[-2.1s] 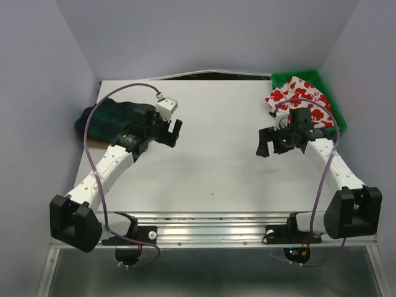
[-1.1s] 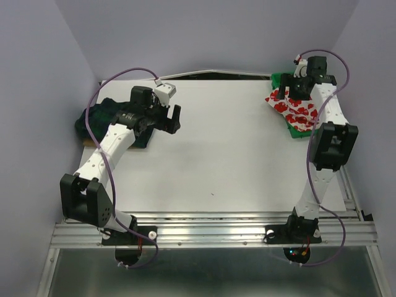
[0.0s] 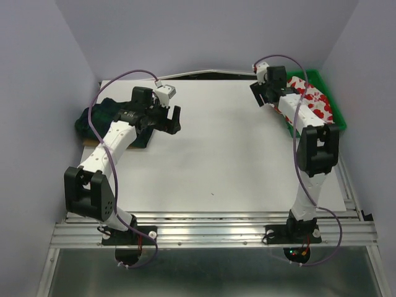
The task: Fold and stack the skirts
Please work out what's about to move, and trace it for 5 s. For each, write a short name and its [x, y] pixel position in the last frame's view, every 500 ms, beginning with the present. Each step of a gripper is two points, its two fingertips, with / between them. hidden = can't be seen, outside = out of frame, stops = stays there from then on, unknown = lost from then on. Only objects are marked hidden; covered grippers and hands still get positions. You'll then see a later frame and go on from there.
red floral skirt: [301, 104] [301, 104] [301, 104] [297, 99] [279, 76] [262, 111] [250, 127] [244, 119] [242, 119] [241, 117] [242, 113]
robot's left gripper: [164, 121]/[180, 128] [164, 121]/[181, 127] [164, 121]/[181, 127] [164, 122]/[181, 128] [155, 119]/[172, 122] [152, 120]/[167, 126] [173, 141]/[183, 156] [185, 114]/[192, 132] [197, 116]/[203, 134] [210, 131]/[210, 150] [212, 124]/[216, 143]
robot's right gripper: [264, 99]/[278, 92] [269, 107]/[280, 98] [277, 100]/[278, 98] [288, 78]/[288, 78] [294, 27]/[294, 27] [253, 75]/[253, 75] [245, 98]/[245, 98] [247, 85]/[247, 85] [248, 77]/[248, 77] [247, 72]/[247, 72] [249, 68]/[249, 68]

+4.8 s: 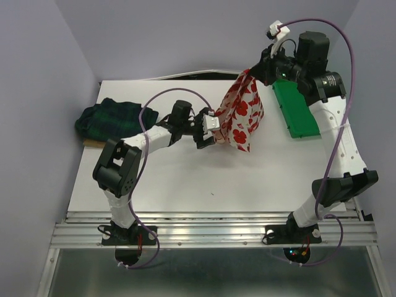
red floral skirt: [241, 114] [244, 111] [244, 111] [246, 110] [245, 109] [244, 111] [230, 115] [221, 142] [215, 151] [212, 149] [212, 146]
robot's left gripper: [213, 124]/[215, 143] [213, 131]/[216, 149] [214, 130]/[220, 148] [220, 138]/[226, 156] [219, 135]/[231, 150] [208, 127]/[208, 127] [173, 93]/[173, 93] [155, 122]/[155, 122] [167, 123]/[167, 123] [172, 97]/[185, 105] [163, 123]/[172, 129]
robot's right gripper: [248, 70]/[248, 70] [251, 64]/[251, 64] [253, 63]/[253, 63] [255, 61]/[255, 61] [255, 60]/[255, 60] [258, 67]/[258, 67] [273, 74]/[273, 74] [280, 107]/[280, 107] [261, 113]/[261, 113] [252, 110]/[270, 106] [245, 125]/[253, 122]

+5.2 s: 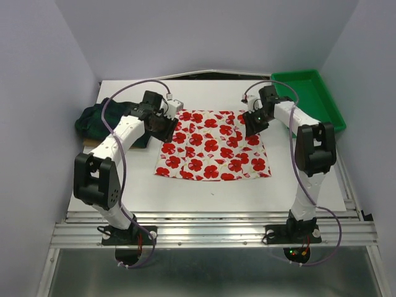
red floral skirt: [212, 146] [206, 160] [217, 166] [217, 166] [217, 166] [217, 166] [217, 166] [218, 165] [216, 162] [213, 144] [213, 145]
robot's left gripper: [166, 137]/[172, 141] [174, 152]/[178, 154] [198, 128]/[204, 133] [187, 119]/[194, 125] [180, 101]/[186, 105] [181, 107]/[187, 112] [178, 112]/[185, 117] [180, 116]/[182, 118] [179, 111]/[179, 111] [176, 95]/[176, 95] [170, 112]/[170, 112]
robot's right gripper: [246, 137]/[251, 134] [242, 171]/[245, 167] [222, 165]/[226, 161] [235, 152]/[239, 149] [235, 111]/[239, 108] [242, 116]/[247, 111] [243, 122]/[247, 118] [245, 121]/[245, 121] [243, 120]/[243, 120] [245, 102]/[245, 102] [249, 109]/[249, 109]

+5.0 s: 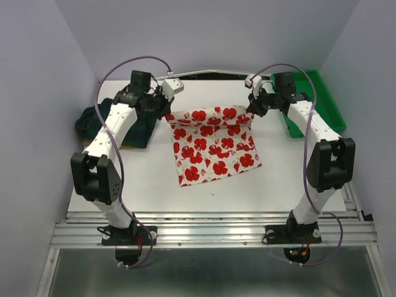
red floral skirt: [213, 145] [217, 157] [218, 160] [216, 157] [207, 147] [204, 147] stops
robot's left gripper: [170, 112]/[170, 112] [185, 174]/[186, 181] [186, 160]/[190, 169] [187, 162]/[189, 166] [181, 118]/[186, 122] [167, 135]/[174, 134] [163, 143]/[175, 137] stops
robot's right gripper: [249, 110]/[249, 110] [253, 161]/[259, 144] [250, 137]/[256, 125] [246, 149]/[252, 140] [240, 172]/[244, 163] [218, 154]/[222, 149] [209, 177]/[213, 171] [210, 182]/[213, 176] [212, 183]/[214, 179] [214, 181]/[214, 181] [219, 181]/[219, 181]

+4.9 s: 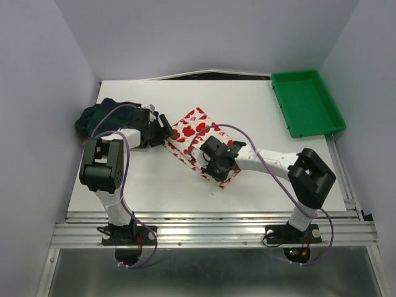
red floral skirt: [204, 147] [202, 150] [202, 151] [202, 151] [199, 154] [197, 157] [197, 157] [197, 157] [197, 157] [197, 170] [206, 179]
robot's left gripper: [164, 141]/[176, 134] [163, 141]/[176, 134] [162, 128]/[177, 123] [190, 133]/[200, 148] [215, 174]/[215, 192] [212, 182]/[212, 196] [211, 182]/[212, 197] [211, 183]/[213, 199] [213, 186]/[213, 190] [212, 200]/[212, 202] [222, 205]/[221, 207]
robot's right gripper: [217, 181]/[217, 181] [220, 186]/[220, 186] [207, 171]/[211, 164] [224, 151]/[227, 147] [222, 175]/[223, 174] [213, 179]/[215, 179] [212, 180]/[214, 180] [212, 180]/[214, 180] [213, 180]/[214, 180] [205, 153]/[214, 150] [200, 142]/[207, 136]

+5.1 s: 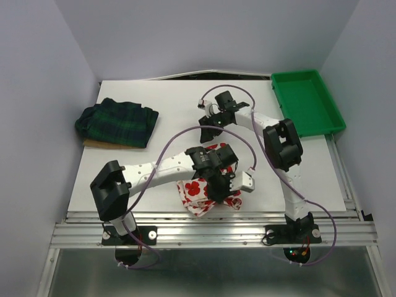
red floral skirt: [208, 181] [205, 178] [203, 178] [203, 179] [203, 179] [203, 180] [203, 176] [204, 165] [204, 165] [205, 165] [203, 161]
robot's left gripper: [221, 200]/[221, 202] [215, 162]/[215, 164] [208, 159]/[208, 160] [201, 150]/[205, 160] [192, 149]/[198, 156] [186, 159]/[195, 161] [191, 154]/[197, 154] [175, 136]/[189, 137] [164, 169]/[178, 164] [179, 166]/[188, 160] [182, 161]/[182, 161]
robot's right gripper: [200, 143]/[205, 138] [200, 160]/[201, 159] [200, 162]/[200, 162] [200, 161]/[200, 160] [199, 138]/[202, 136] [207, 164]/[212, 162] [212, 177]/[216, 177] [213, 164]/[218, 164] [213, 164]/[218, 164] [213, 164]/[218, 165] [211, 162]/[217, 162]

